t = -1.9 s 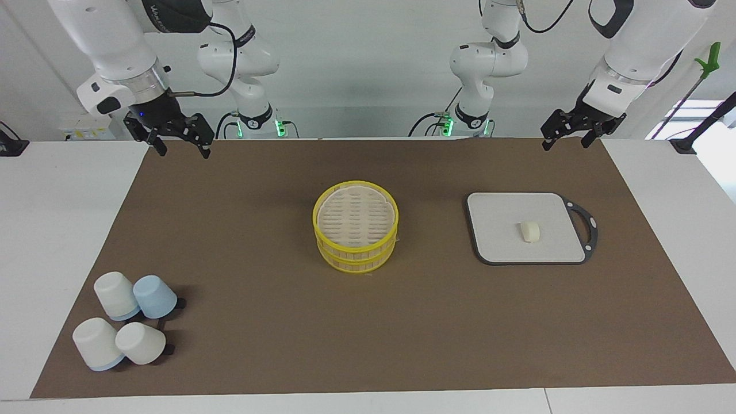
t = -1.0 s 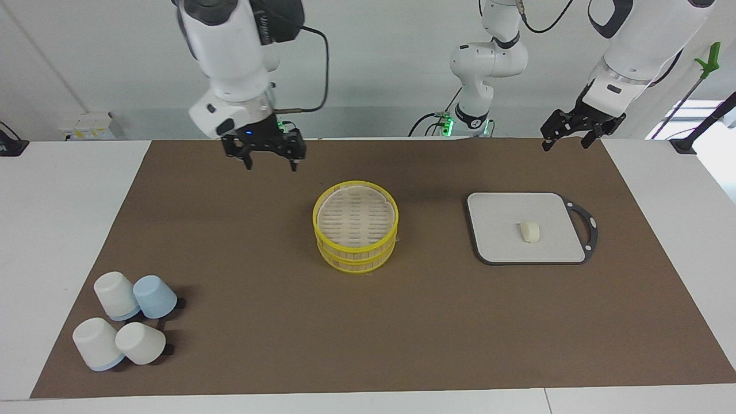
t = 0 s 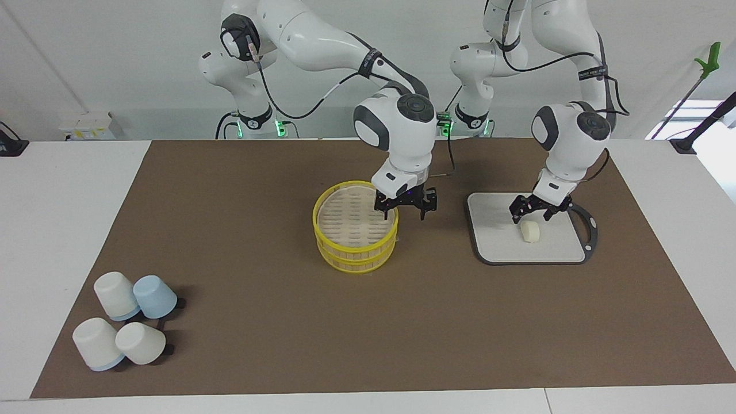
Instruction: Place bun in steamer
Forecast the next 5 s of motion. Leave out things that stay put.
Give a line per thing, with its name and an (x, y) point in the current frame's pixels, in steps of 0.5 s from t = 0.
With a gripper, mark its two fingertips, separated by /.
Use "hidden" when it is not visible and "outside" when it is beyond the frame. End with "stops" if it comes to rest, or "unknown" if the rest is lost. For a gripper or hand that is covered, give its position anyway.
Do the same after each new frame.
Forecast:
yellow-rimmed steamer lid: (355, 219) (355, 219) (354, 219) (289, 223) (217, 228) (180, 232) (182, 231) (190, 233) (253, 227) (335, 223) (350, 224)
small white bun: (530, 231) (530, 231) (530, 233) (520, 232) (427, 222) (372, 233) (368, 239) (366, 238) (366, 238) hidden hidden
robot's left gripper: (516, 223)/(544, 220) (514, 231)/(541, 228) (523, 233)/(530, 233) (524, 232)/(531, 231) (416, 221)/(423, 219) (363, 233)/(371, 231) (360, 242)/(370, 239) (363, 235)/(392, 227) (460, 207)/(493, 197) (542, 174)/(577, 168) (549, 158)/(584, 152)
robot's right gripper: (387, 219)/(420, 219) (386, 215)/(406, 215) (392, 215)/(396, 215) (344, 218)/(348, 218) (263, 214)/(267, 214) (224, 215)/(229, 214) (228, 213)/(232, 212) (234, 214)/(238, 213) (329, 210)/(332, 210) (392, 217)/(395, 217) (388, 220)/(391, 220)

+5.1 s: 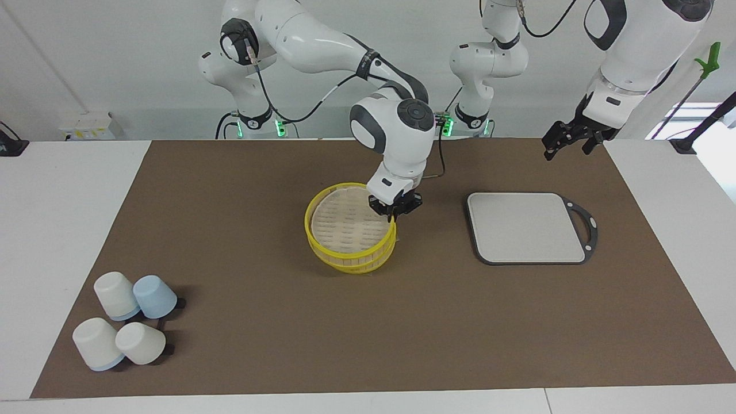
robot's right gripper: (389, 221)/(393, 221) (391, 221)/(394, 221) (391, 220)/(395, 220) (392, 220)/(395, 220) (394, 221)/(398, 221) (391, 221)/(400, 221) (374, 216)/(406, 216) (279, 196)/(316, 203) (205, 157)/(244, 162) (189, 160)/(227, 164) (164, 162)/(203, 166)

